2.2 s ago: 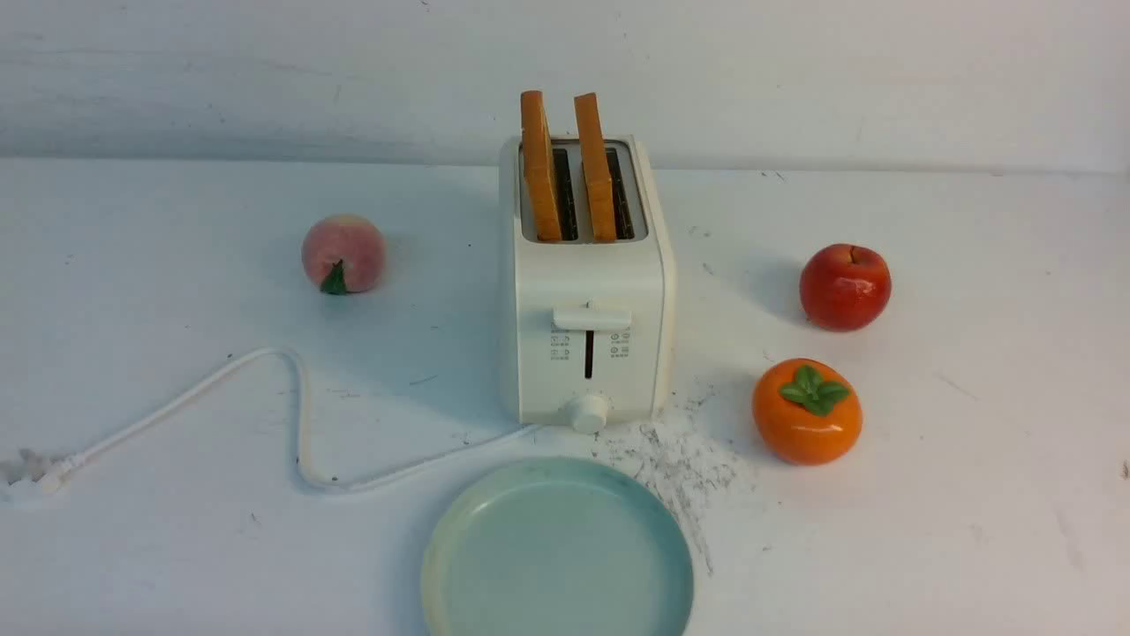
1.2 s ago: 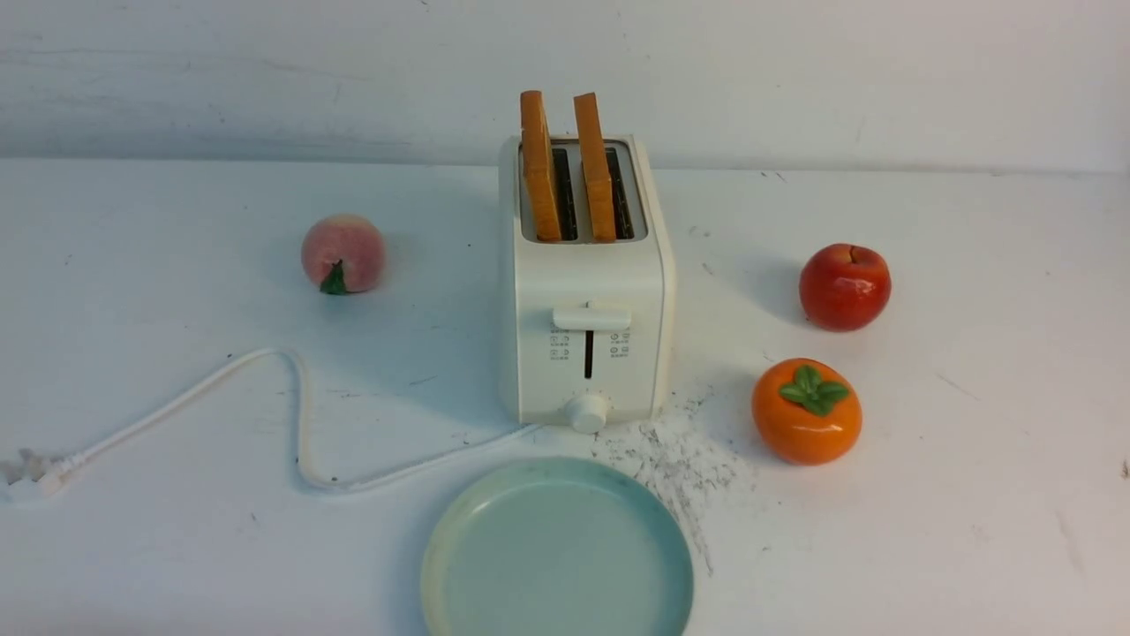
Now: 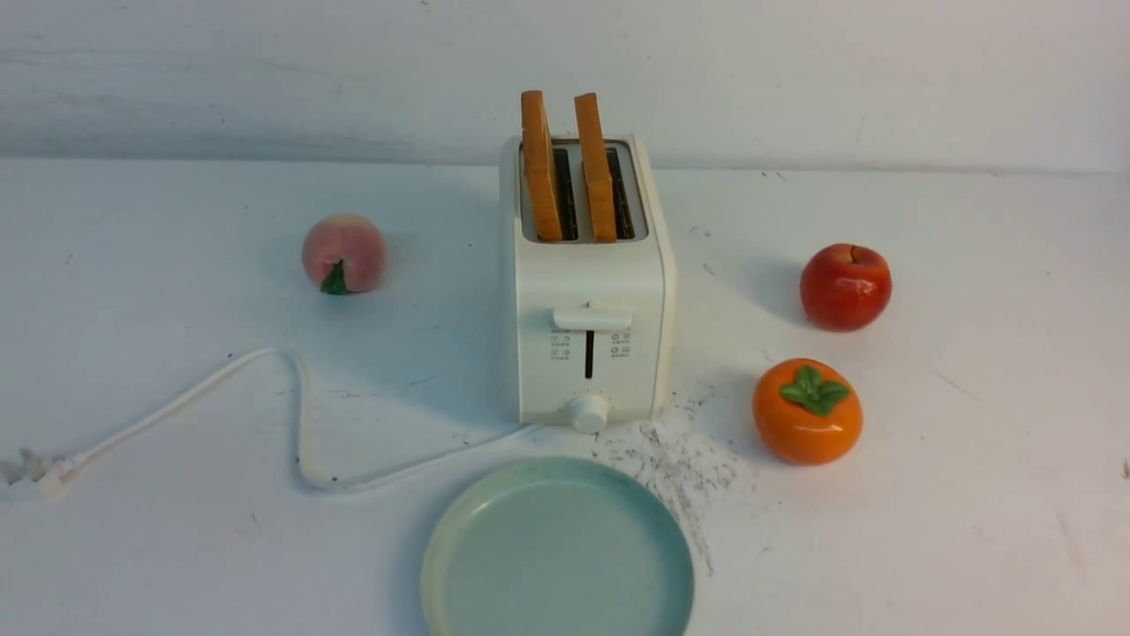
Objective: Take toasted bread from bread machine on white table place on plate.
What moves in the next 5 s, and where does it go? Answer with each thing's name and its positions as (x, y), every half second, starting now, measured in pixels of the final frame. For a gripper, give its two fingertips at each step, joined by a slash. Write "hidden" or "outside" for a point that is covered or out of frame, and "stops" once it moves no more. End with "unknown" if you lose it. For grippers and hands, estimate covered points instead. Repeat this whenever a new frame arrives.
toast slice: (542, 178) (542, 178) (542, 178) (542, 178) (542, 178) (537, 182) (505, 149) (528, 277) (595, 516) (598, 534) (583, 557)
robot's left gripper: outside (320, 374)/(320, 374) (413, 171)/(414, 170) (456, 147)/(517, 127) (501, 154)/(561, 131) (517, 175)/(532, 171) outside (439, 343)/(449, 341) (535, 489)/(543, 487) (549, 545)/(557, 543) (510, 565)/(544, 568)
robot's right gripper: outside outside (1081, 607)/(1081, 607) (1080, 569)/(1081, 569) (1081, 547)/(1084, 547) stops

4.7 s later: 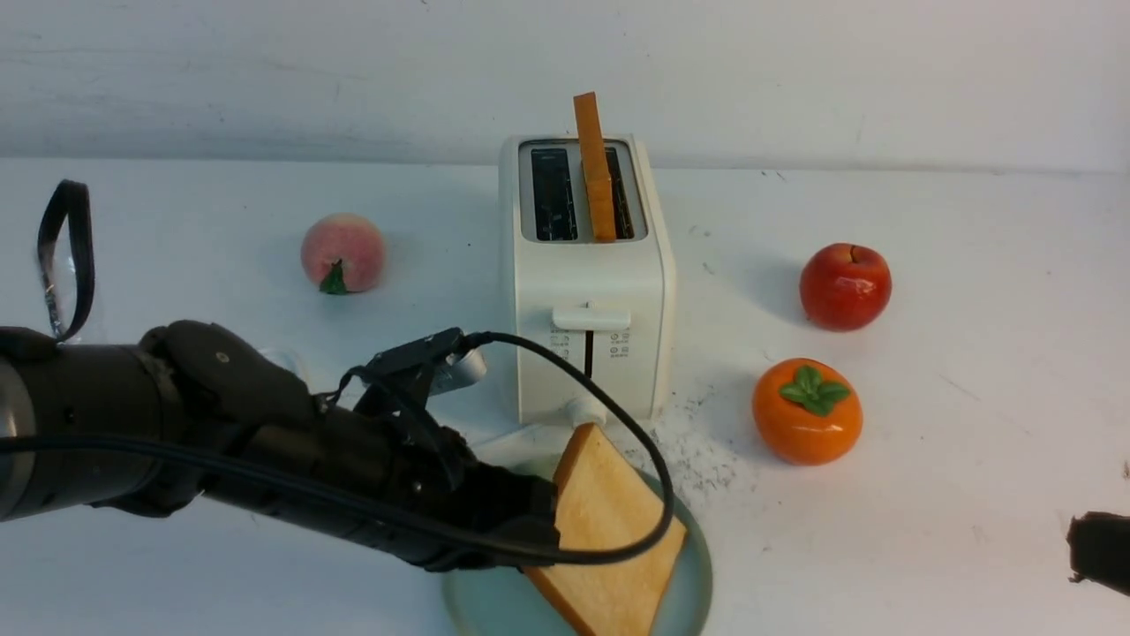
toast slice: (604, 537) (569, 571) stops
toast slice: (597, 178) (597, 178) (597, 178) (597, 178) (597, 178) (602, 180) (598, 179) (597, 178) (622, 170) (754, 85) (621, 482)
robot's left gripper: (544, 554)/(552, 553) (473, 574)/(527, 589) (367, 484)/(383, 487) (187, 463)/(187, 463) outside outside outside outside outside outside outside
robot's right gripper: (1077, 544)/(1085, 543) (1075, 549)/(1085, 547) (1049, 412)/(1061, 413) (721, 234)/(735, 233) (592, 155)/(642, 156) (599, 155)/(605, 155) (623, 71)/(628, 71) (538, 174)/(604, 167) (623, 186)/(638, 183) (784, 39)/(803, 33) (667, 444)/(675, 435)

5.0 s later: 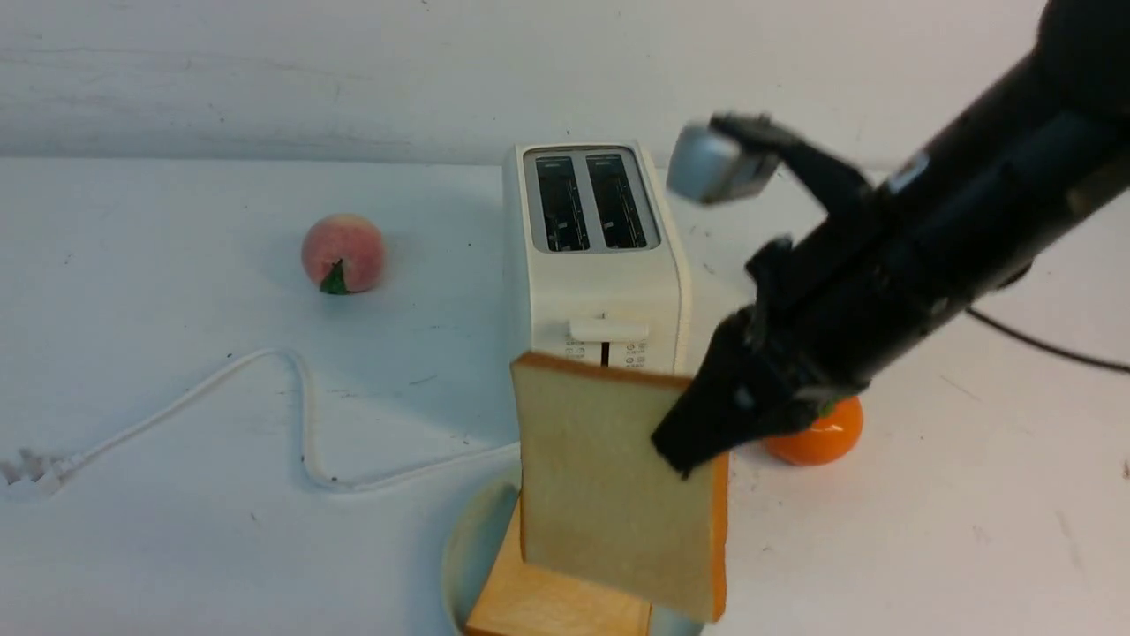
toast slice: (569, 571) (533, 577) (512, 581) stops
toast slice: (621, 482) (575, 509) (545, 529) (525, 518) (506, 506) (518, 534) (531, 548) (539, 557) (548, 567) stops
pale green plate: (577, 565) (543, 571) (523, 574) stops
robot's left gripper: outside outside outside outside outside outside outside outside outside (120, 588)/(122, 588) (118, 556)/(120, 556)
robot's right gripper: (667, 444)/(675, 435) (601, 497)/(612, 491) (587, 531)/(624, 511) (585, 524)/(594, 519) (577, 517)/(586, 511) (564, 545)/(586, 534) (608, 582)/(641, 554) (692, 458)/(730, 435) (1094, 58)/(1095, 58) outside outside

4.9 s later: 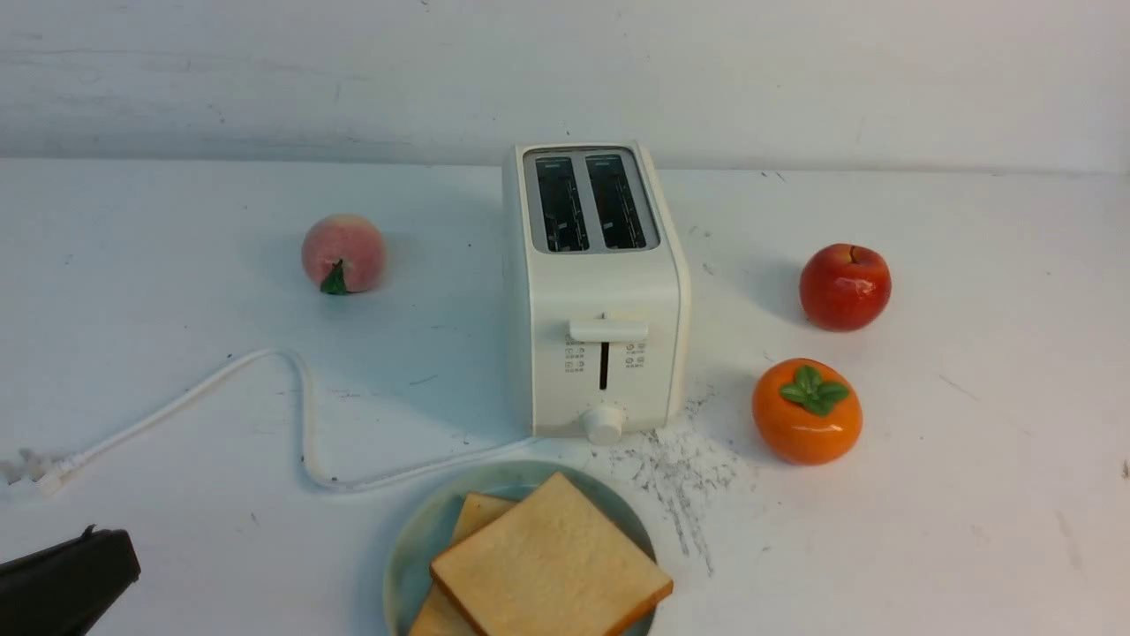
robot's left gripper: (118, 556)/(120, 557) (119, 566)/(121, 566) (95, 604)/(98, 604) outside outside stops

